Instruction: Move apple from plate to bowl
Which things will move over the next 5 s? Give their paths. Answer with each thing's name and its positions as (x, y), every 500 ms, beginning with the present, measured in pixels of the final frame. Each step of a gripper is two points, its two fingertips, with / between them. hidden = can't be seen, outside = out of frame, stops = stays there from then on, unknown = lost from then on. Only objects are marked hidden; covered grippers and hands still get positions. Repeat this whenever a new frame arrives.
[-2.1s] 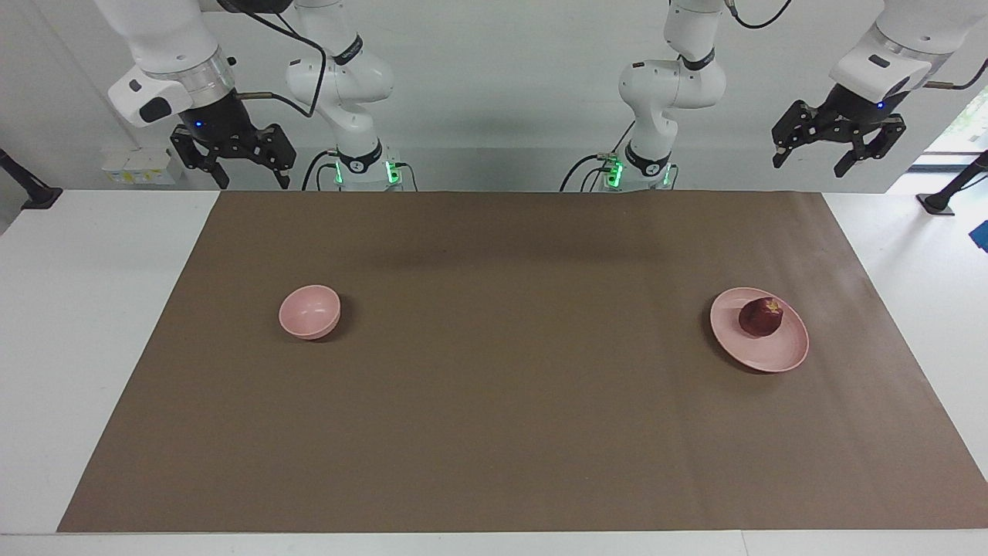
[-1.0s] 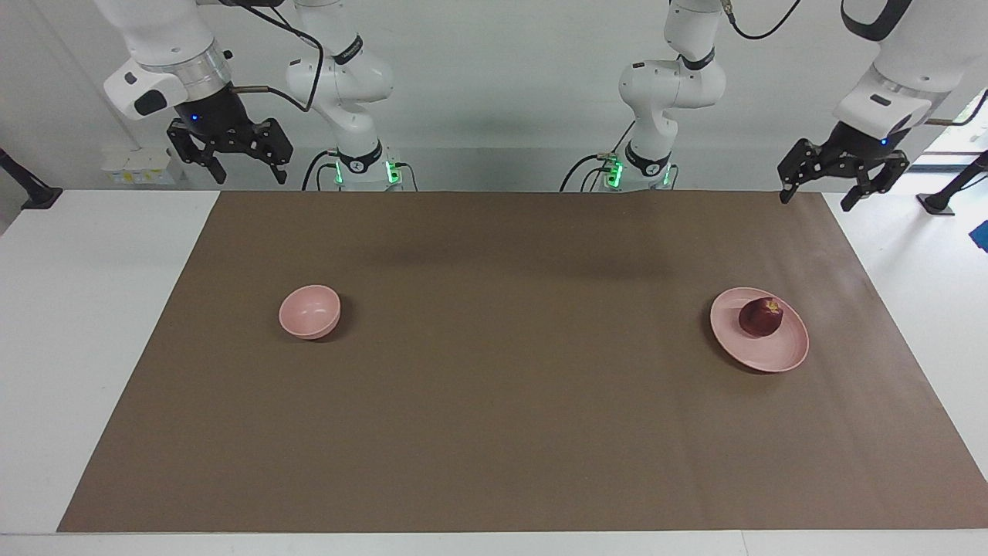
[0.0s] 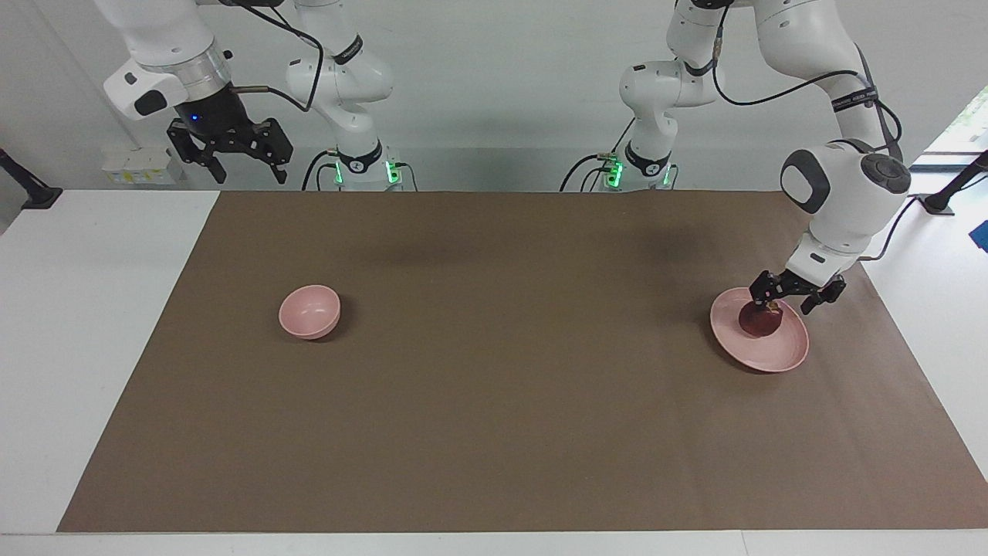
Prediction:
dark red apple: (761, 317) (761, 317) (761, 317) (761, 317) (774, 315) (732, 299) (640, 283) (543, 264) (507, 250) (485, 238) (480, 234)
robot's left gripper: (758, 311)/(802, 312) (742, 311)/(783, 315) (745, 311)/(786, 317) (743, 315)/(776, 320) (758, 315)/(789, 321) (720, 293)/(751, 299) (616, 280)/(643, 286) (532, 257)/(557, 266) (476, 234)/(498, 246) (470, 229)/(492, 242) (466, 225)/(488, 238)
robot's right gripper: (225, 179)/(281, 180) (226, 178)/(282, 178) (224, 178)/(281, 178) (214, 172)/(268, 175) (242, 173)/(288, 179) (285, 194)/(322, 202) (347, 206)/(379, 218) (412, 206)/(435, 229) (462, 218)/(471, 248) (451, 225)/(458, 253) (465, 220)/(473, 250)

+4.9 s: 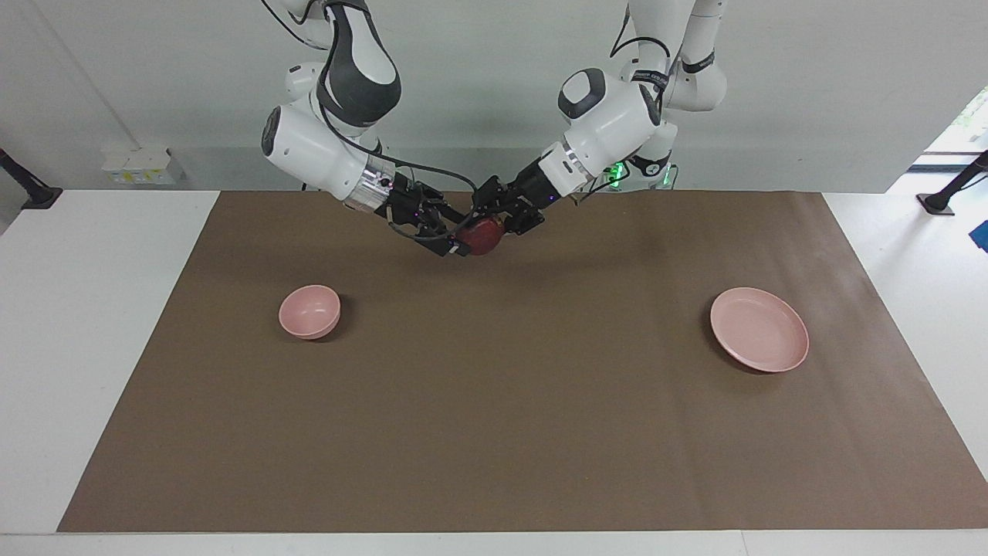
dark red apple: (480, 235) (480, 232) (482, 232) (478, 234) (465, 241) (386, 266) (338, 277) (298, 292) (307, 309) stops
robot's left gripper: (466, 225)/(488, 238) (464, 223)/(487, 236) (466, 223)/(488, 236) (464, 216)/(493, 231) (464, 216)/(493, 231) (467, 219)/(495, 233) (516, 252)/(549, 263) (568, 267)/(608, 273) (624, 268)/(671, 272) (694, 232)/(751, 240) (744, 182)/(805, 191)
robot's right gripper: (461, 221)/(468, 251) (475, 220)/(484, 245) (477, 222)/(486, 243) (477, 223)/(486, 244) (459, 232)/(465, 254) (385, 255)/(388, 278) (331, 268)/(341, 291) (291, 282)/(301, 306) (297, 303)/(308, 327) (270, 279)/(295, 308) (222, 264)/(271, 272)

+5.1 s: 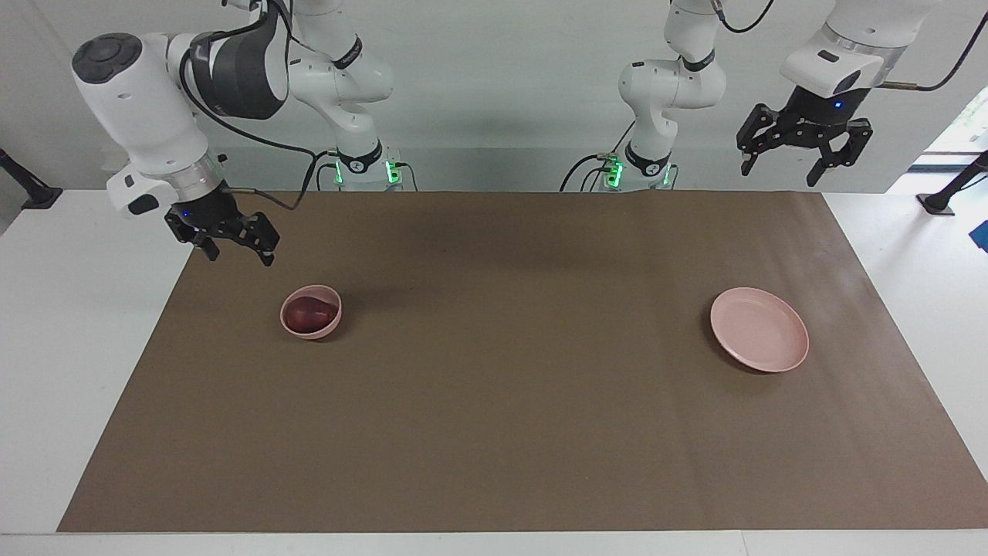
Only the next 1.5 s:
robot's left gripper: (747, 173)/(808, 182) (757, 161)/(819, 170) stops
robot's right gripper: (218, 258)/(268, 263) (214, 222)/(267, 226) (206, 204)/(261, 209) (206, 204)/(263, 209)

